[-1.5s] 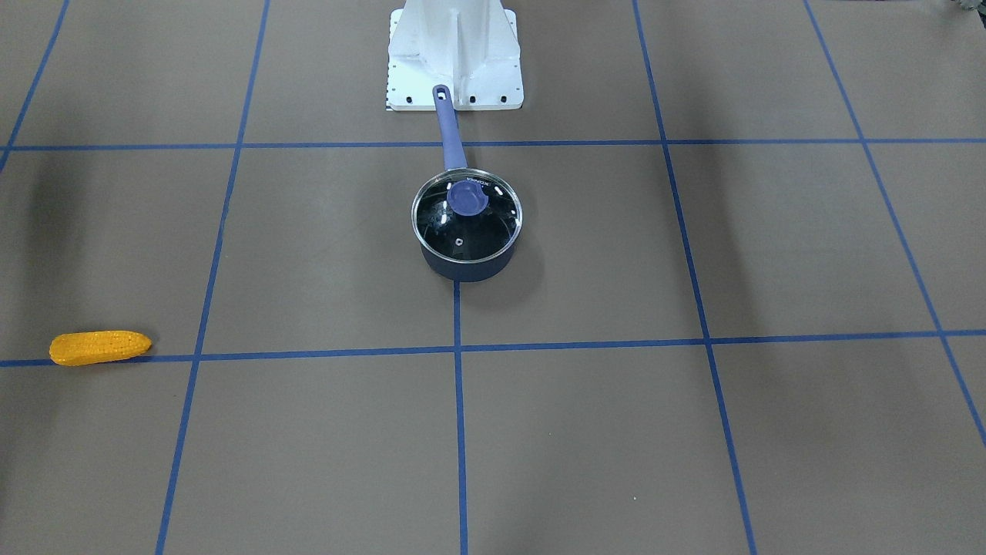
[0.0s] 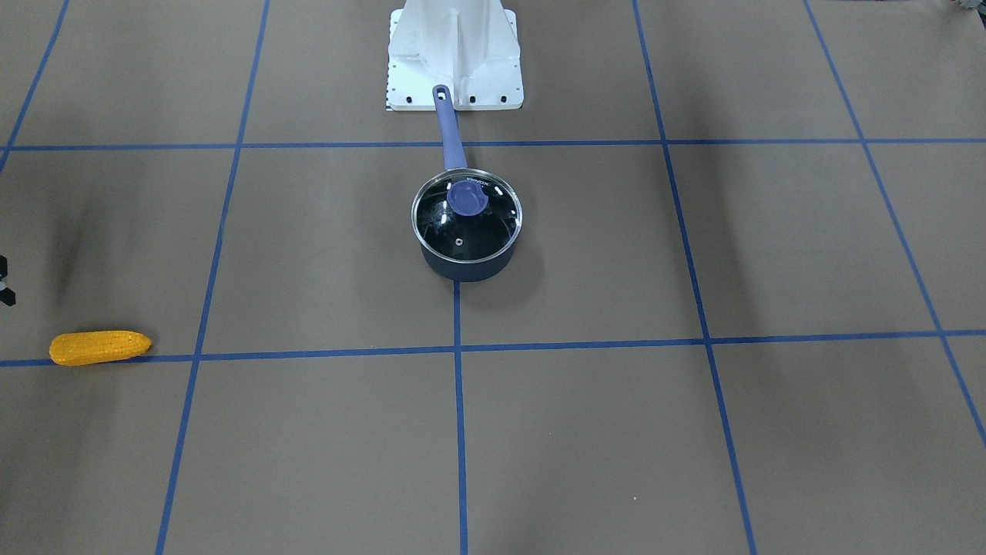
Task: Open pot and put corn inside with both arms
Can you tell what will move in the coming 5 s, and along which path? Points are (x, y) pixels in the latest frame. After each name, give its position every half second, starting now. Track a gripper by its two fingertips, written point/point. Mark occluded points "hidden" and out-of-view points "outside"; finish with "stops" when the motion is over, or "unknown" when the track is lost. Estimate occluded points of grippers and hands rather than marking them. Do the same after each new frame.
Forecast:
robot's left gripper: outside outside outside outside outside outside outside (982, 163)/(929, 171) (860, 169)/(808, 181) (797, 177)/(744, 191) (746, 183)/(692, 199)
robot's right gripper: (17, 305)/outside (102, 310)/(38, 351) (124, 309)/(65, 352) (108, 310)/(55, 360) (103, 309)/(54, 359) (123, 313)/(81, 365) (132, 320)/(93, 372) (128, 323)/(92, 374) (128, 329)/(96, 374) (126, 344)/(111, 366) (130, 343)/(114, 366)

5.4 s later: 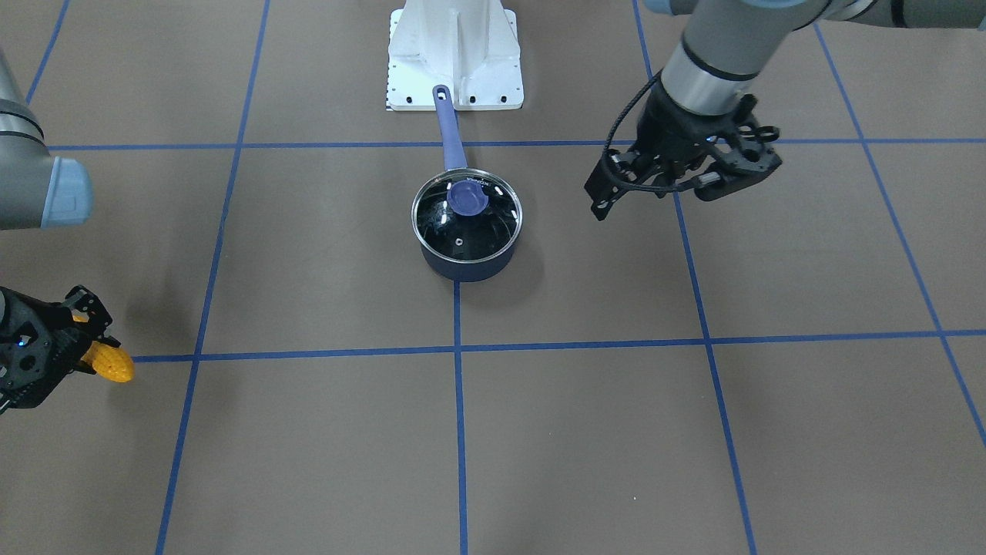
yellow corn cob: (96, 355) (97, 355) (98, 356) (99, 356) (99, 357) (99, 358) (99, 358) (99, 359) (127, 353) (202, 336) (277, 319)
glass lid with blue knob: (467, 214) (467, 214) (467, 214) (467, 214) (467, 214) (467, 214) (465, 214) (468, 213) (498, 208) (572, 196) (647, 184)
robot's left gripper: (654, 194)/(599, 214) (573, 195)/(520, 217) (527, 192)/(475, 214) (501, 188)/(450, 210) (488, 191)/(438, 212) (487, 193)/(438, 213) (482, 197)/(444, 212) (482, 199)/(450, 212) (504, 171)/(470, 183) (585, 153)/(549, 161) (667, 164)/(632, 168)
robot's right gripper: (121, 346)/(102, 369) (126, 347)/(103, 369) (127, 348)/(104, 369) (127, 348)/(104, 369) (126, 348)/(103, 369) (126, 348)/(102, 370) (125, 349)/(102, 370) (125, 349)/(102, 370) (132, 352)/(107, 373) (197, 348)/(170, 365) (296, 313)/(269, 327)

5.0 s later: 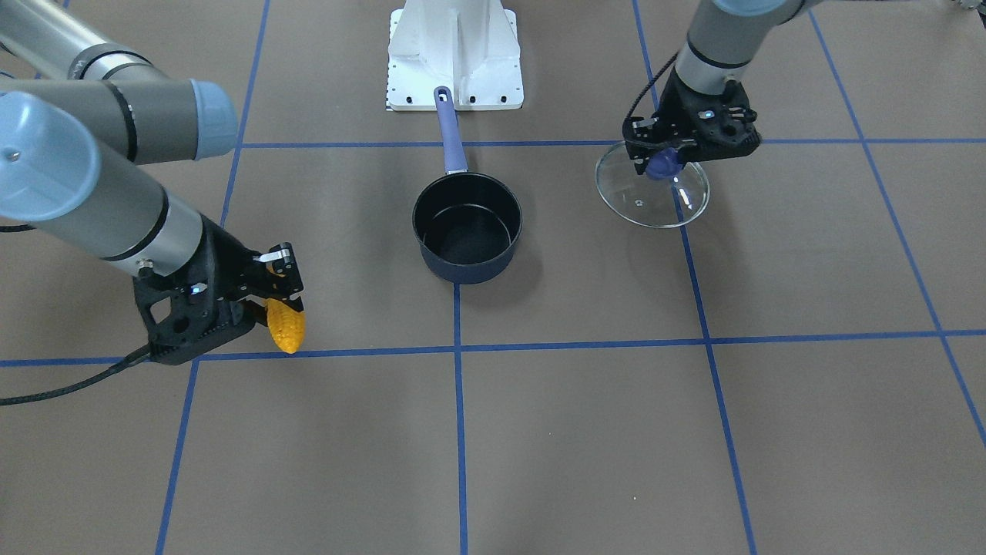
yellow corn cob: (282, 318) (348, 284) (415, 250) (481, 216) (478, 220) (475, 229) (482, 228) stops
glass lid with blue knob: (652, 183) (697, 190) (743, 197) (789, 204) (790, 205) (791, 206) (792, 208) (788, 219) (784, 234) (780, 248) (779, 251)
robot's left gripper: (674, 166)/(639, 170) (769, 179)/(734, 179) (807, 182)/(772, 182) (815, 191)/(781, 190) (816, 193)/(782, 191) (815, 193)/(781, 192) (816, 193)/(782, 193) (816, 210)/(782, 209) (809, 227)/(776, 225) (805, 238)/(772, 237) (805, 242)/(772, 240)
robot's right gripper: (302, 310)/(275, 323) (402, 267)/(376, 277) (480, 226)/(454, 233) (497, 212)/(473, 219) (491, 217)/(468, 224) (485, 228)/(463, 236) (499, 230)/(457, 243) (421, 259)/(361, 283) (285, 293)/(223, 326) (257, 294)/(197, 329) (256, 294)/(196, 328)

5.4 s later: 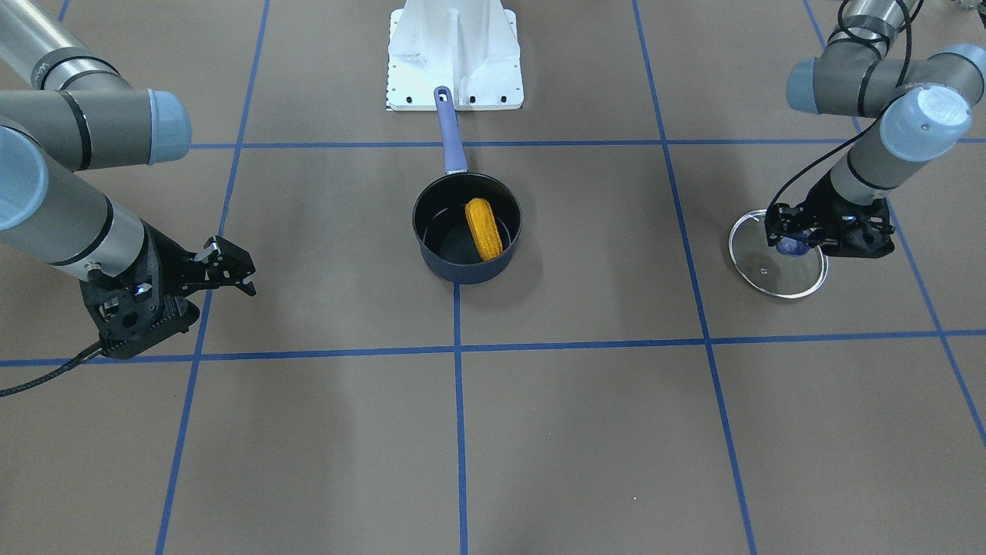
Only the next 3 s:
robot's left gripper: (806, 244)/(770, 242) (814, 239)/(767, 235) (892, 230)/(841, 221) outside/(933, 195) outside outside outside
robot's right gripper: (257, 294)/(196, 328) (238, 298)/(176, 331) (160, 304)/(96, 332) (41, 281)/outside outside outside outside

